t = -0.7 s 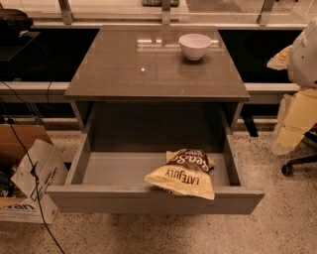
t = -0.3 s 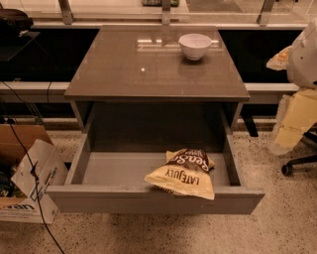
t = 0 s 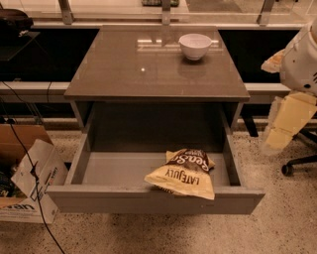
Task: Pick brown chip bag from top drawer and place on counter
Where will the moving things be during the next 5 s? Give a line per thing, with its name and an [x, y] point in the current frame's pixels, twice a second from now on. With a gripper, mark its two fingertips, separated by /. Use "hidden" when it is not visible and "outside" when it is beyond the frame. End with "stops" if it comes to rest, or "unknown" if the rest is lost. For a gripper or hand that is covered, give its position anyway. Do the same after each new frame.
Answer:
brown chip bag: [184, 174] [184, 174] [184, 174] [184, 174] [184, 174] [184, 174] [184, 174] [183, 170] [183, 165] [184, 159] [190, 138]
robot gripper: [270, 152]/[267, 136] [239, 158]/[239, 142] [215, 168]/[218, 150] [210, 171]/[213, 154] [202, 179]/[206, 161] [192, 189]/[198, 169] [184, 195]/[191, 174] [185, 188]/[189, 176] [188, 176]/[190, 170] [191, 164]/[192, 160] [198, 142]/[199, 139]

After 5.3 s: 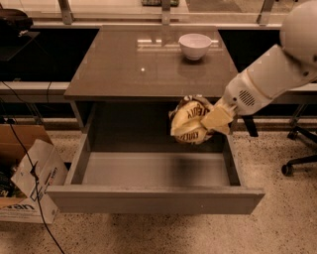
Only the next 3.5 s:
brown chip bag: [195, 120] [193, 86] [187, 44] [180, 41] [173, 37] [166, 39] [159, 51] [154, 59]
robot gripper: [205, 124]/[206, 121] [208, 90]/[208, 86] [207, 48]/[207, 44] [197, 44]/[198, 40] [188, 39]/[189, 36] [179, 41]/[179, 37] [169, 53]/[170, 50] [162, 61]/[163, 58]

